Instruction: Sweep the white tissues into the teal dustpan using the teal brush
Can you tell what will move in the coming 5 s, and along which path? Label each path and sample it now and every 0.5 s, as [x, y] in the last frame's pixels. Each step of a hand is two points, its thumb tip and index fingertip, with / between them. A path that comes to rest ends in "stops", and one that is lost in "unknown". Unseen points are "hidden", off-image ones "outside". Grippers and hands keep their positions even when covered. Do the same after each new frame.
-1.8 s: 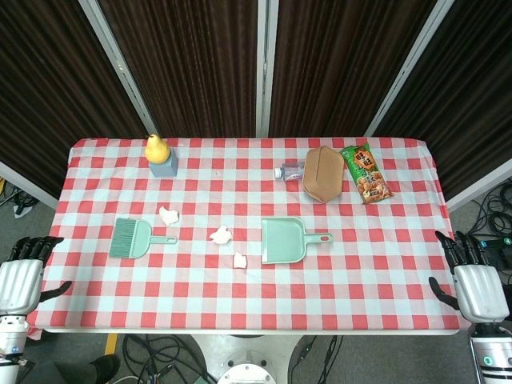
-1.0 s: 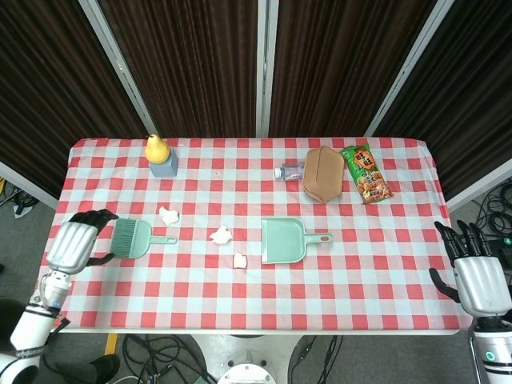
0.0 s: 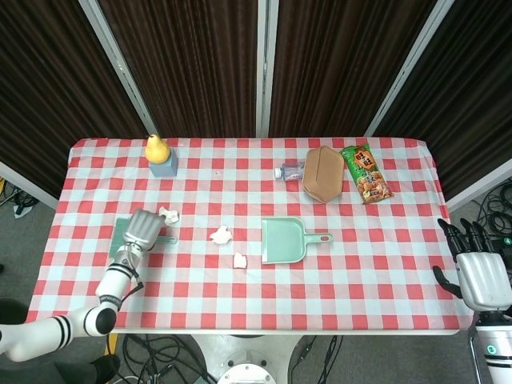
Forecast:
teal brush: [138, 238] [141, 240] [142, 240] [139, 236] [135, 237] [133, 237] [132, 236] [129, 230] [145, 221] [174, 220] [195, 225]
teal dustpan: [290, 240] [290, 240] [290, 240] [290, 240] [290, 240] [290, 240] [289, 240] [286, 235] [284, 231] [281, 233] [272, 236]
left hand: [157, 240]/[164, 218] [159, 243]/[167, 224] [161, 243]/[168, 227] [156, 239]/[162, 220] [152, 239]/[156, 221] [150, 239]/[154, 221] [149, 238]/[152, 219] [145, 231]/[148, 213] [161, 219]/[164, 202] [191, 219]/[196, 201] [212, 226]/[217, 208]
right hand: [434, 266]/[438, 219] [434, 267]/[438, 220] [430, 268]/[431, 222] [384, 260]/[376, 224] [341, 251]/[330, 223] [324, 248]/[313, 222] [317, 246]/[308, 222] [314, 241]/[304, 218] [312, 238]/[302, 214] [309, 239]/[299, 215] [299, 241]/[289, 218]

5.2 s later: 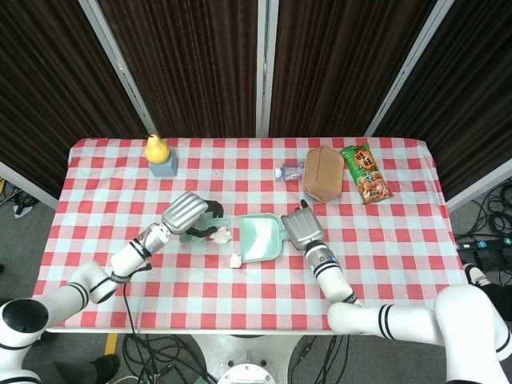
teal brush: [199, 227] [172, 218] [184, 221] [208, 233] [225, 239] [210, 231] [206, 236] [218, 235] [228, 229] [230, 223] [210, 218]
teal dustpan: [266, 237] [264, 243] [266, 248] [254, 246] [248, 246] [247, 242] [247, 239] [243, 239] stops
white crumpled tissue: [221, 235] [221, 235] [221, 235] [222, 235] [236, 241] [244, 239] stops
white crumpled tissue: [236, 261] [233, 262] [233, 263] [229, 261] [224, 259] [222, 257] [222, 255] [223, 254] [231, 254] [228, 252] [233, 252]
left hand: [216, 229]/[222, 211] [188, 216]/[191, 198] [199, 218]/[202, 202] [220, 230]/[225, 212] [238, 234]/[241, 217] [220, 226]/[222, 209] [217, 231]/[218, 213] [230, 229]/[230, 212] [242, 224]/[240, 207] [241, 220]/[241, 203] [220, 216]/[220, 198]
right hand: [293, 242]/[282, 218] [290, 246]/[279, 223] [290, 249]/[280, 228] [278, 246]/[268, 226] [273, 244]/[264, 224] [273, 243]/[265, 222] [274, 242]/[266, 220] [270, 245]/[262, 220] [267, 250]/[256, 220] [266, 250]/[256, 221] [270, 252]/[260, 221]

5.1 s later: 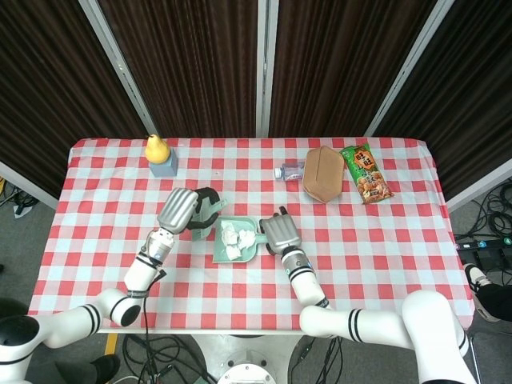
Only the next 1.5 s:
teal brush: [207, 218] [173, 219] stops
left hand: [217, 215]/[217, 198] [188, 218]/[191, 201] [177, 227]/[187, 204] [133, 230]/[136, 196]
right hand: [270, 252]/[261, 222] [285, 244]/[270, 204] [329, 244]/[312, 200] [378, 247]/[370, 206]

